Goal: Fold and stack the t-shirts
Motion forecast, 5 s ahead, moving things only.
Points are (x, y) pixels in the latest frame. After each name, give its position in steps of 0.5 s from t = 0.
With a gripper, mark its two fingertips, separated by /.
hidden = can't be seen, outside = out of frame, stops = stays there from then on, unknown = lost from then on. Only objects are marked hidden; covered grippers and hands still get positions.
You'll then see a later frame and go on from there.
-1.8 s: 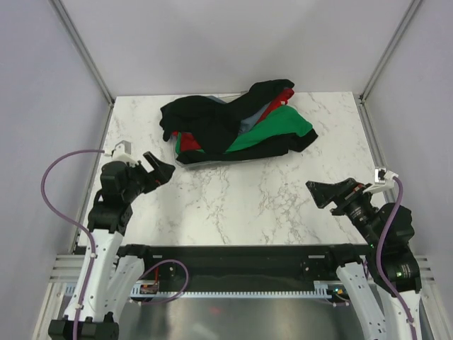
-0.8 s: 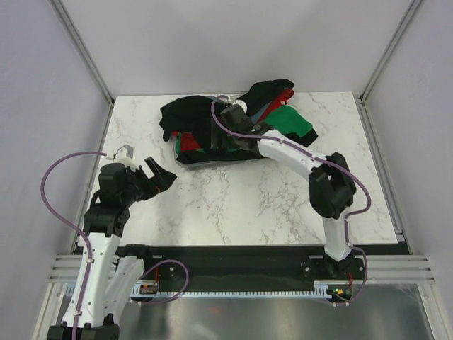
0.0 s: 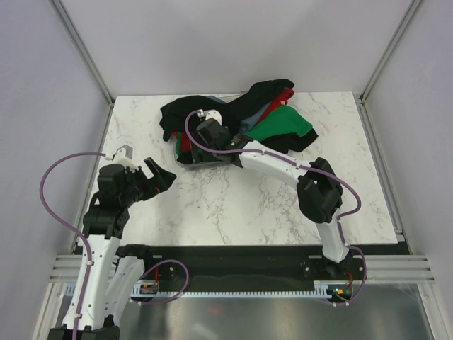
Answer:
black t-shirt: (248, 147) (248, 147) (248, 147) (240, 140) (244, 153) (252, 168) (265, 186) (273, 198) stops
clear plastic bin of t-shirts: (231, 130) (231, 130) (231, 130) (228, 130) (223, 130) (220, 130) (220, 130) (220, 130) (180, 134) (136, 138) (130, 130)
robot's left gripper: (155, 184)/(174, 175) (155, 184)/(174, 175) (155, 184)/(174, 175) (155, 184)/(174, 175) (155, 184)/(174, 175) (156, 185)/(175, 175) (155, 162)/(174, 151) (156, 140)/(174, 132) (162, 137)/(162, 137) (110, 183)/(110, 183) (121, 165)/(121, 165)
robot's right gripper: (196, 155)/(217, 151) (198, 157)/(210, 153) (206, 158)/(206, 158) (209, 111)/(209, 111) (258, 53)/(258, 53) (328, 97)/(328, 97) (367, 155)/(367, 155) (277, 205)/(277, 205) (269, 212)/(269, 212) (267, 212)/(267, 212) (264, 213)/(264, 213)

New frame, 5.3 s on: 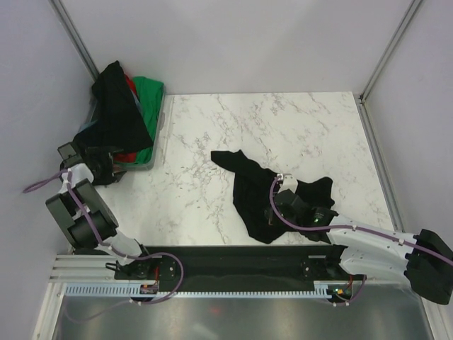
black t-shirt: (273, 198) (273, 198) (273, 198) (273, 198) (272, 197) (248, 177) (234, 177) (237, 188) (237, 188) (237, 188) (241, 186)
robot's left gripper: (124, 171)/(121, 151) (129, 171)/(137, 152) (192, 177)/(210, 168) (206, 164)/(222, 157) (219, 154)/(219, 154) (193, 130)/(193, 130) (159, 133)/(159, 133) (166, 180)/(166, 180) stops
robot's right gripper: (264, 213)/(264, 213) (299, 172)/(309, 175) (298, 204)/(317, 213) (265, 198)/(288, 201) (256, 194)/(275, 193) (288, 162)/(288, 162) (313, 178)/(337, 189) (245, 211)/(267, 209) (207, 226)/(226, 219) (216, 219)/(229, 214) (233, 216)/(233, 216)

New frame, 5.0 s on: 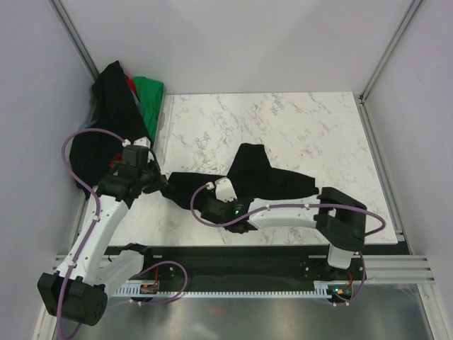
black t-shirt: (242, 186) (225, 185) (214, 174) (203, 167) (196, 166) (182, 177) (182, 177) (187, 180) (197, 180) (241, 188) (241, 189)
robot's left gripper: (166, 182)/(166, 182) (149, 132)/(149, 132) (128, 119)/(128, 119) (120, 95)/(120, 95) (127, 91)/(127, 91) (123, 87)/(123, 87) (138, 134)/(138, 134) (141, 170)/(141, 170) (147, 170)/(147, 170) (153, 174)/(153, 174) (155, 180)/(155, 180)
robot's right gripper: (232, 217)/(232, 217) (268, 162)/(268, 162) (282, 183)/(282, 183) (286, 190)/(286, 190) (284, 198)/(284, 198) (287, 207)/(288, 207) (220, 217)/(239, 208) (175, 209)/(191, 200) (248, 179)/(264, 182) (292, 175)/(310, 182) (230, 199)/(247, 194)

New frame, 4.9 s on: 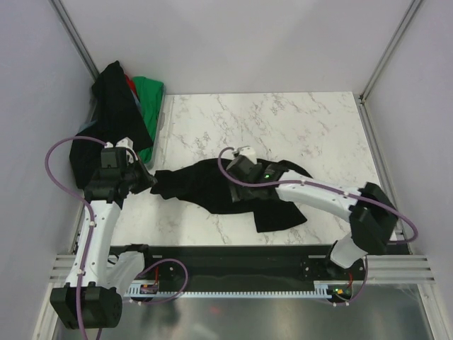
black t-shirt: (241, 189) (241, 189) (241, 189) (241, 189) (241, 189) (238, 188) (228, 184) (226, 179) (268, 182) (335, 219) (312, 216)
robot's left gripper: (155, 180)/(155, 180) (155, 180)/(155, 180) (155, 180)/(155, 180) (155, 180)/(155, 180) (155, 180)/(155, 180) (155, 180)/(155, 180) (151, 167)/(151, 167) (123, 119)/(123, 119) (83, 108)/(85, 107) (92, 135)/(100, 137) (161, 176)/(170, 172)
robot's right gripper: (236, 194)/(254, 189) (221, 206)/(237, 200) (232, 203)/(233, 202) (232, 201)/(233, 200) (232, 204)/(237, 202) (234, 204)/(234, 204) (250, 181)/(250, 181) (317, 126)/(317, 126) (377, 135)/(377, 135) (374, 151)/(374, 151) (310, 133)/(310, 133)

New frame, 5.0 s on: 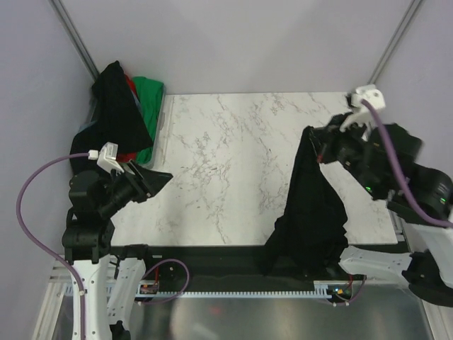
black t-shirt: (310, 216) (300, 201) (296, 206) (295, 207) (295, 207) (295, 207) (295, 207) (295, 207) (295, 207) (293, 203) (286, 193)
robot's left gripper: (162, 177)/(171, 173) (184, 197)/(193, 192) (216, 211)/(227, 208) (223, 220)/(234, 216) (227, 210)/(239, 207) (224, 192)/(239, 191) (232, 202)/(247, 203) (227, 232)/(239, 232) (242, 234)/(246, 234) (242, 230)/(242, 230) (217, 163)/(217, 163)
robot's right gripper: (307, 129)/(307, 129) (312, 111)/(312, 111) (311, 127)/(311, 127) (314, 134)/(314, 134) (313, 134)/(313, 134) (312, 138)/(312, 138) (311, 144)/(311, 144) (310, 146)/(310, 146) (303, 143)/(303, 143) (303, 143)/(303, 143) (328, 116)/(328, 116)

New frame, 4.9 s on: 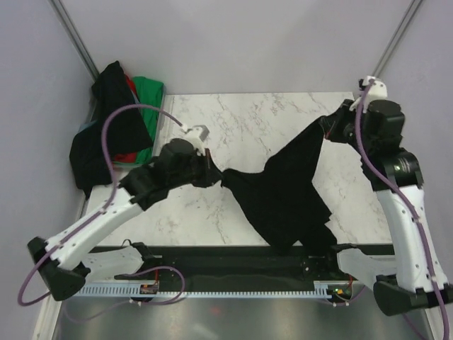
black t-shirt: (287, 193) (284, 192) (251, 197) (252, 200) (256, 191) (255, 183) stops
robot's left gripper: (223, 176)/(223, 176) (147, 135)/(147, 135) (67, 136)/(67, 136) (128, 86)/(128, 86) (190, 91)/(206, 92) (179, 143)/(197, 140) (187, 170)/(202, 165) (194, 190)/(205, 187) (199, 184)/(208, 181) stops
robot's right gripper: (321, 120)/(321, 120) (377, 144)/(377, 144) (441, 179)/(441, 179) (405, 104)/(405, 104) (328, 127)/(348, 136) (305, 133)/(325, 142) (295, 138)/(312, 146) (306, 134)/(318, 140) (309, 129)/(318, 133) (312, 132)/(317, 134) (314, 134)/(314, 134)

